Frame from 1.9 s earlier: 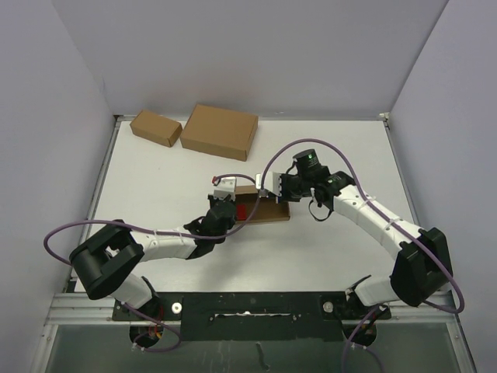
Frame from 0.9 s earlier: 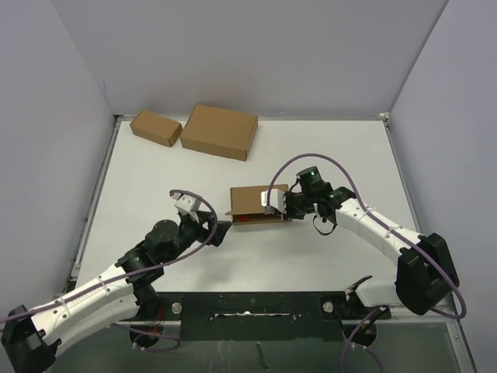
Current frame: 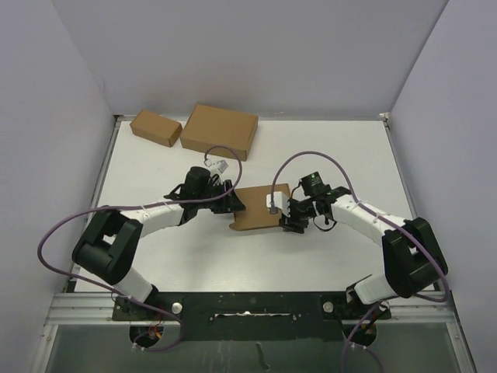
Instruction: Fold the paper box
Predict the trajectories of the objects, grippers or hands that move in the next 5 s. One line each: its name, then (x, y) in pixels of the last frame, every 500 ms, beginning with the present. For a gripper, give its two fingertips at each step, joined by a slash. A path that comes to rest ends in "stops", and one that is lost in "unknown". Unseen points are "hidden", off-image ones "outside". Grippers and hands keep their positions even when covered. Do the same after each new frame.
robot's left gripper: (238, 208)/(244, 207) (236, 206)/(243, 205) (221, 194)/(236, 195) (204, 214)/(224, 212) (204, 204)/(223, 195) (213, 210)/(231, 201) (224, 217)/(240, 206) (233, 213)/(247, 203) (240, 218)/(248, 211) (244, 214)/(248, 210) (240, 209)/(243, 205)
robot's right gripper: (284, 229)/(284, 218) (287, 213)/(290, 195) (294, 201)/(302, 190) (292, 201)/(300, 197) (290, 204)/(298, 204) (291, 205)/(295, 206) (292, 205)/(294, 206) (293, 205)/(295, 206) (294, 205)/(295, 206) (295, 204)/(298, 205) (304, 193)/(310, 189)

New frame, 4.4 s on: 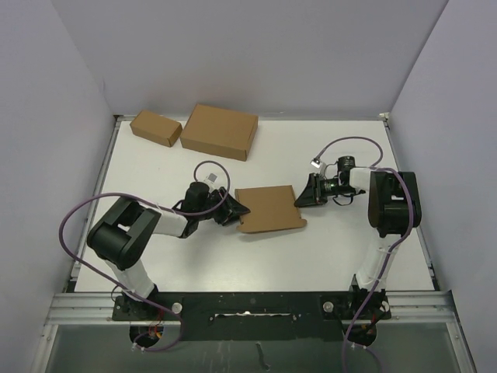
brown cardboard box with flaps: (269, 210) (263, 204) (257, 199) (252, 194) (254, 193) (256, 191) (260, 189) (271, 186) (273, 190) (273, 201) (274, 205)
robot's left gripper: (244, 215)/(248, 211) (240, 210)/(244, 205) (235, 211)/(238, 204) (239, 202)/(241, 195) (242, 202)/(245, 194) (244, 202)/(246, 189) (242, 204)/(247, 181) (214, 207)/(230, 196) (209, 220)/(228, 214) (216, 222)/(234, 214) (215, 216)/(234, 209)
robot's right gripper: (295, 205)/(297, 205) (305, 193)/(311, 192) (278, 220)/(278, 189) (272, 227)/(269, 197) (268, 208)/(268, 187) (268, 201)/(269, 190) (279, 194)/(281, 185) (286, 179)/(290, 174) (279, 187)/(282, 189) (276, 197)/(282, 202) (278, 201)/(294, 206)

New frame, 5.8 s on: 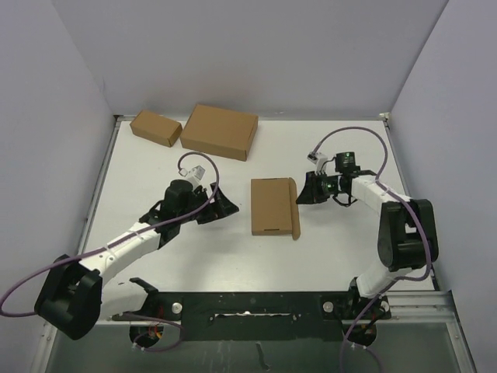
brown cardboard box with flaps: (274, 207) (266, 207) (259, 207) stops
robot's left gripper: (221, 213)/(237, 208) (239, 198)/(248, 197) (264, 196)/(269, 196) (263, 205)/(267, 204) stops
robot's right gripper: (297, 202)/(298, 201) (278, 210)/(279, 209) (293, 203)/(295, 201) (290, 243)/(285, 226) (287, 242)/(282, 230) (284, 236)/(281, 230) (283, 233)/(282, 231) stops

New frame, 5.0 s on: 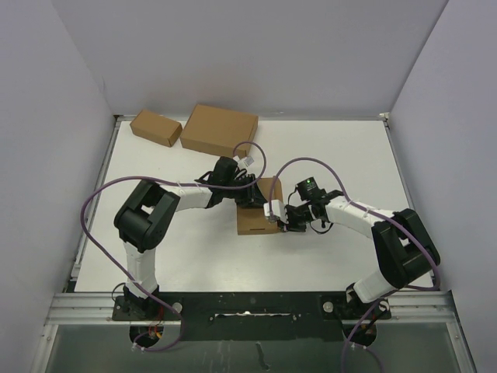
robot's left gripper: (265, 206)/(268, 205) (265, 206)/(268, 205) (265, 206)/(268, 205) (265, 205)/(269, 204) (255, 189)/(264, 188) (226, 206)/(240, 203) (230, 214)/(241, 212) (237, 215)/(246, 213) (241, 214)/(250, 212) (244, 213)/(253, 212) (245, 213)/(255, 211)
robot's right gripper: (281, 230)/(281, 229) (278, 232)/(278, 230) (272, 230)/(272, 229) (280, 219)/(280, 216) (291, 204)/(297, 196) (287, 207)/(295, 211) (280, 210)/(287, 216) (279, 209)/(285, 216) (278, 210)/(283, 215) stops

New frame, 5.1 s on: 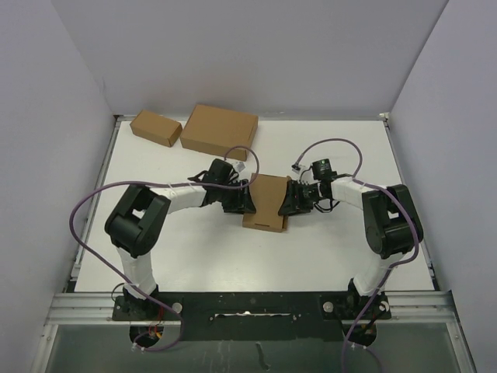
brown cardboard box with flaps: (267, 203) (266, 201) (267, 201) (267, 201) (267, 201) (268, 203) (267, 209) (263, 215) stops
robot's left gripper: (246, 212)/(255, 211) (244, 205)/(254, 205) (225, 193)/(238, 192) (216, 217)/(224, 216) (233, 237)/(239, 235) (241, 225)/(246, 223) (228, 207)/(235, 206) (239, 189)/(246, 189) (210, 187)/(221, 185) (219, 231)/(234, 222) (231, 227)/(245, 214)
robot's right gripper: (279, 214)/(285, 214) (276, 216)/(285, 216) (289, 210)/(299, 208) (295, 168)/(297, 166) (285, 176)/(286, 175) (289, 188)/(290, 187) (297, 212)/(298, 211) (288, 236)/(288, 233) (286, 235)/(285, 221) (284, 251)/(274, 230) (284, 255)/(274, 238)

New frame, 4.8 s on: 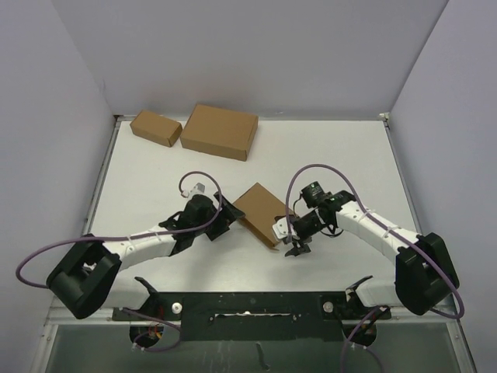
robot's left gripper: (229, 227)/(243, 214) (237, 225)/(247, 213) (240, 222)/(247, 215) stops
robot's right gripper: (284, 255)/(275, 236) (284, 256)/(274, 240) (281, 257)/(272, 243) (281, 261)/(272, 249) (277, 256)/(271, 248) (274, 253)/(270, 248) (273, 252)/(271, 249) (271, 252)/(270, 250) (268, 250)/(267, 249) stops

